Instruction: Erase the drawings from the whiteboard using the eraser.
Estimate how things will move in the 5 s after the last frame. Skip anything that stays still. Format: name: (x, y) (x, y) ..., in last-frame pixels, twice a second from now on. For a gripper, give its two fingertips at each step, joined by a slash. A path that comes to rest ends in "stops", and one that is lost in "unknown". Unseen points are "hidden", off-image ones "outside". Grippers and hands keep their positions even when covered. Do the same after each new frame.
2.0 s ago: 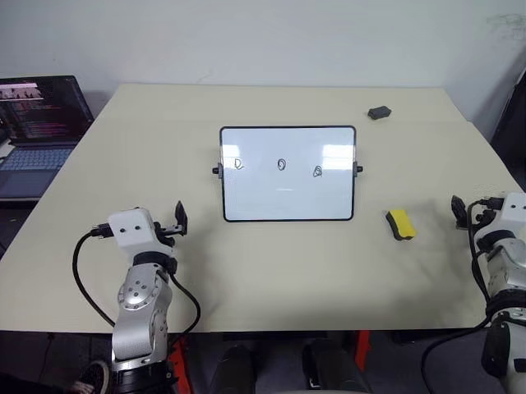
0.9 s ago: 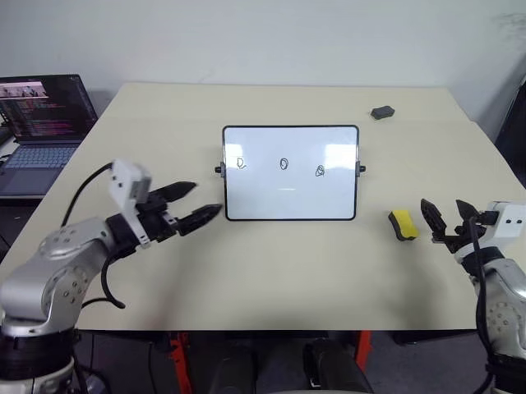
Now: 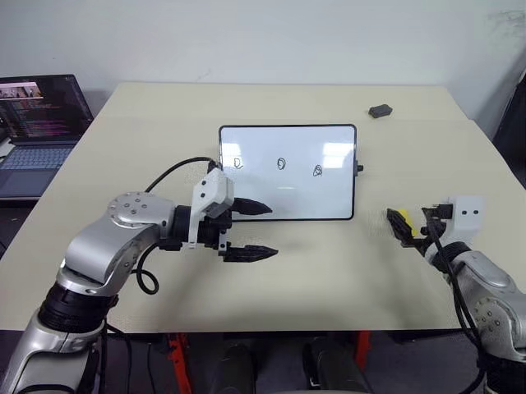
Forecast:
yellow and black eraser: (399, 224) (399, 224) (399, 224) (394, 224) (379, 222) (365, 221) (321, 203) (278, 176) (242, 161) (240, 159) hidden
left gripper: (279, 252)/(273, 211) (280, 252)/(275, 212) (282, 257)/(276, 217) (280, 256)/(272, 217) (273, 241)/(258, 207) (266, 226)/(245, 196) (242, 214)/(216, 191) (225, 207)/(196, 186) (211, 199)/(182, 181) (209, 207)/(179, 188) (210, 210)/(181, 191)
right gripper: (387, 209)/(422, 208) (384, 214)/(416, 210) (381, 213)/(413, 210) (376, 215)/(401, 210) (362, 215)/(383, 209) (348, 216)/(365, 207) (304, 200)/(319, 189) (264, 176)/(279, 165) (231, 163)/(245, 151) (230, 161)/(244, 149) (222, 167)/(236, 156)

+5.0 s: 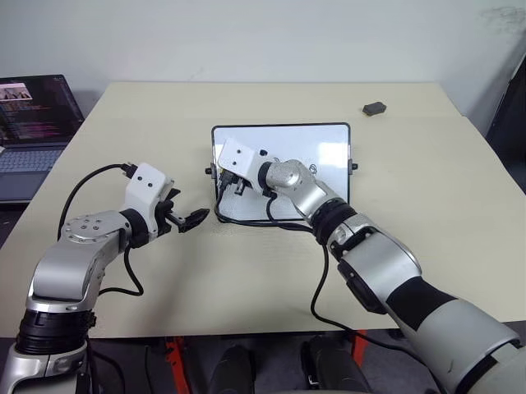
yellow and black eraser: hidden hidden hidden (248, 166) (258, 167) (293, 167) (314, 195) (296, 149) (284, 175) (296, 153) (288, 175)
left gripper: (210, 210)/(181, 191) (211, 211)/(182, 192) (213, 210)/(184, 191) (214, 210)/(185, 191) (216, 209)/(187, 191) (224, 206)/(195, 187) (239, 201)/(210, 181) (252, 197)/(225, 176) (256, 198)/(230, 177) stops
right gripper: (222, 167)/(236, 156) (225, 167)/(239, 156) (231, 167)/(244, 155) (239, 168)/(252, 156) (247, 167)/(259, 155) (276, 168)/(290, 153) (298, 195)/(311, 182) (282, 147)/(296, 135) (271, 175)/(283, 162) (283, 152)/(296, 140) (275, 176)/(287, 163)

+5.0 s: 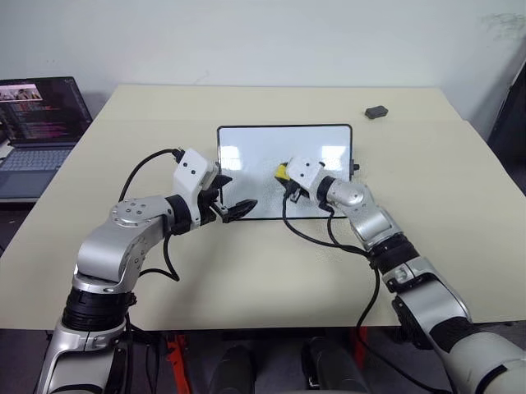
yellow and black eraser: (288, 175) (289, 172) (312, 166) (339, 214) (334, 163) (311, 192) (326, 181) (325, 172) (329, 174) (351, 180) (404, 229)
left gripper: (258, 201)/(233, 179) (257, 202)/(232, 180) (258, 204)/(233, 182) (265, 205)/(241, 184) (271, 209)/(248, 185) (272, 209)/(248, 185) (272, 209)/(248, 185) (272, 209)/(248, 185) (276, 213)/(254, 188) (288, 223)/(268, 194) (316, 249)/(308, 210)
right gripper: (275, 176)/(287, 163) (276, 173)/(288, 160) (295, 164)/(309, 150) (322, 211)/(337, 200) (321, 159)/(337, 149) (298, 190)/(311, 179) (313, 180)/(326, 169) (312, 170)/(326, 160) (315, 171)/(329, 161) (336, 176)/(351, 166) (391, 220)/(412, 216)

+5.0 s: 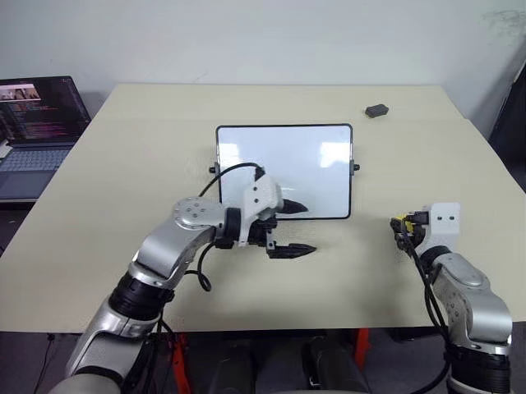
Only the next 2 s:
left gripper: (316, 249)/(308, 210) (325, 258)/(318, 218) (324, 257)/(316, 218) (275, 203)/(249, 181) (221, 193)/(183, 186)
right gripper: (391, 220)/(412, 216) (383, 215)/(406, 213) (383, 213)/(414, 209) (413, 180)/(445, 182) (426, 196)/(458, 199)

